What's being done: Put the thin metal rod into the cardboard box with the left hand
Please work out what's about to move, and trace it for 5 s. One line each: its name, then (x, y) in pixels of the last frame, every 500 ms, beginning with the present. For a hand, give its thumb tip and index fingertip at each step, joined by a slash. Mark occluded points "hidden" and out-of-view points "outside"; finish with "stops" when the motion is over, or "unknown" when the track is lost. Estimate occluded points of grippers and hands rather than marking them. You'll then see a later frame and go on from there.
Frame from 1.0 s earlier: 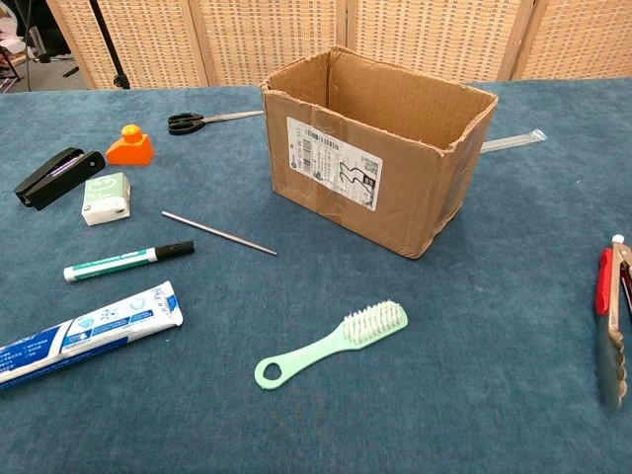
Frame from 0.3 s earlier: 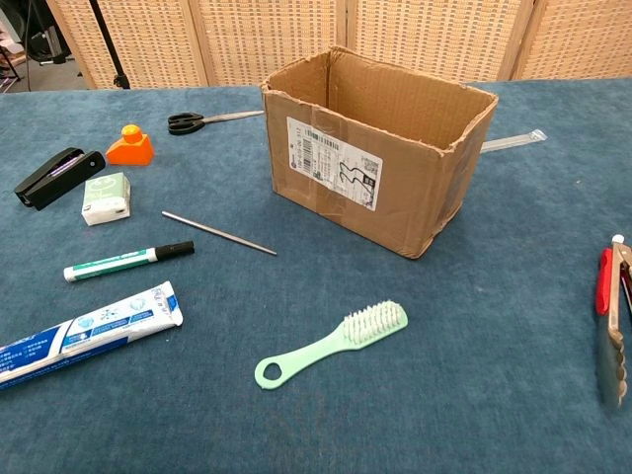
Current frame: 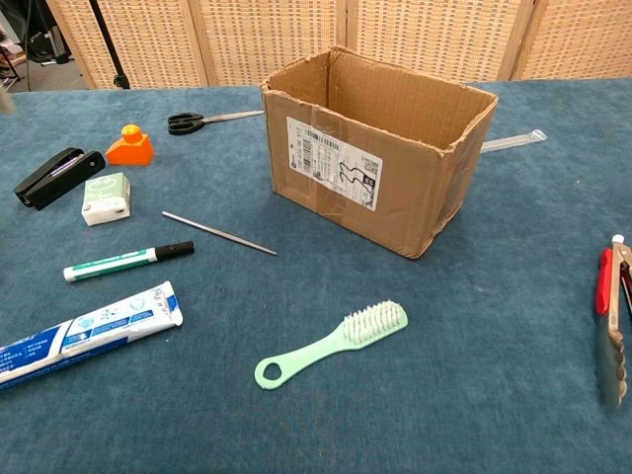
thin metal rod: (219, 233) (219, 233) (219, 233) (219, 233) (219, 233) (216, 236) (202, 221) (170, 130) (230, 38) (365, 47) hidden
left robot hand: (0, 130)/(10, 110) (102, 188)/(127, 170) (153, 211)/(175, 197) (175, 220)/(193, 208) (199, 231)/(212, 219) (199, 231)/(206, 226) (187, 216)/(194, 212) (153, 129)/(161, 124) (206, 40)/(214, 31) (335, 56)/(351, 30) (337, 87)/(373, 0)

